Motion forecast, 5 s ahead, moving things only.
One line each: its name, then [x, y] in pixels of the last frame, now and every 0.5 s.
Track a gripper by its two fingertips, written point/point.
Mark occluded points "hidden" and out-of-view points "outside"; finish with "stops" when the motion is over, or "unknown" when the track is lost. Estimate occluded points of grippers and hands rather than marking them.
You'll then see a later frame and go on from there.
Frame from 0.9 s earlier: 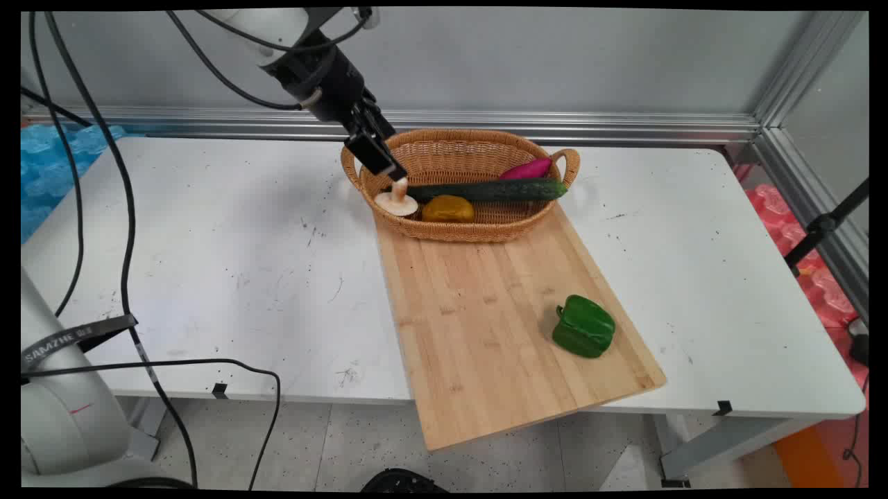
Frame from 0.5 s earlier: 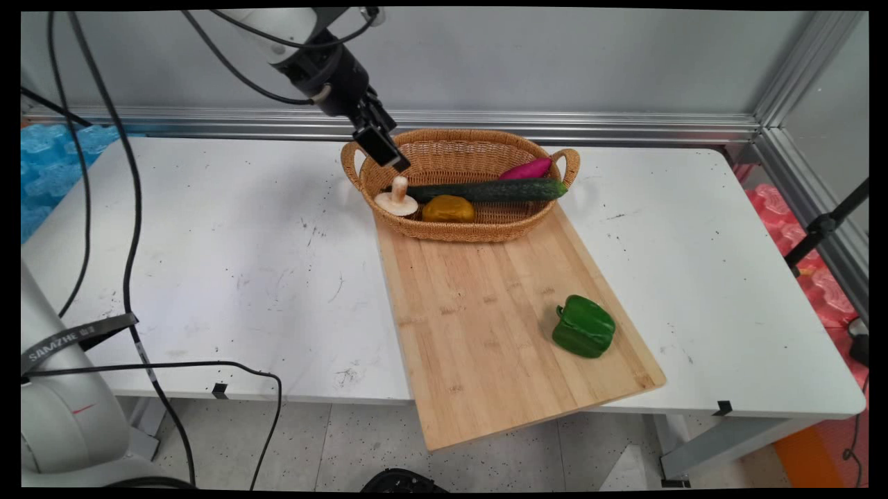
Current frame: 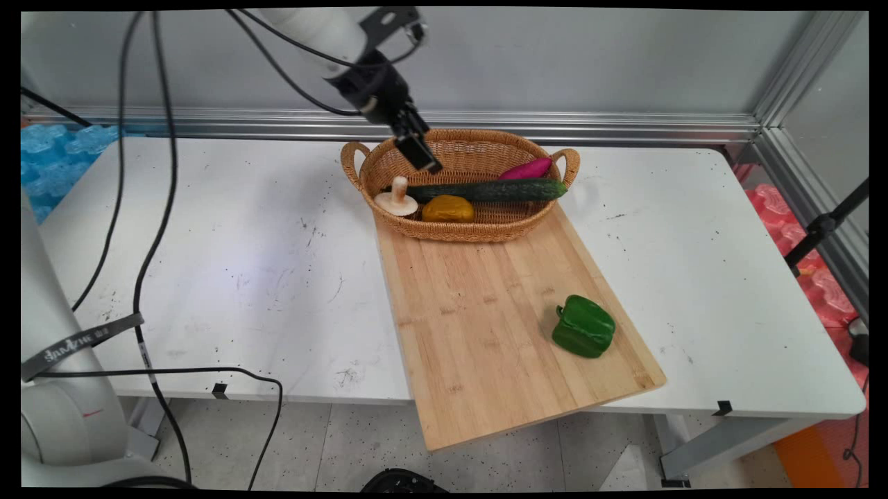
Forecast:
long green cucumber: [483, 191] [483, 191] [483, 192] [483, 193] [484, 185] [489, 160] [496, 135] [494, 138] [494, 176] [496, 220] [497, 247]
black robot gripper: [433, 173]/[440, 166] [465, 194]/[471, 183] [476, 202]/[480, 186] [485, 208]/[488, 187] [486, 200]/[490, 178] [490, 177]/[496, 155] [501, 153]/[507, 131] [504, 159]/[509, 137] [506, 195]/[510, 170] [515, 235]/[514, 210] [517, 262]/[516, 238]

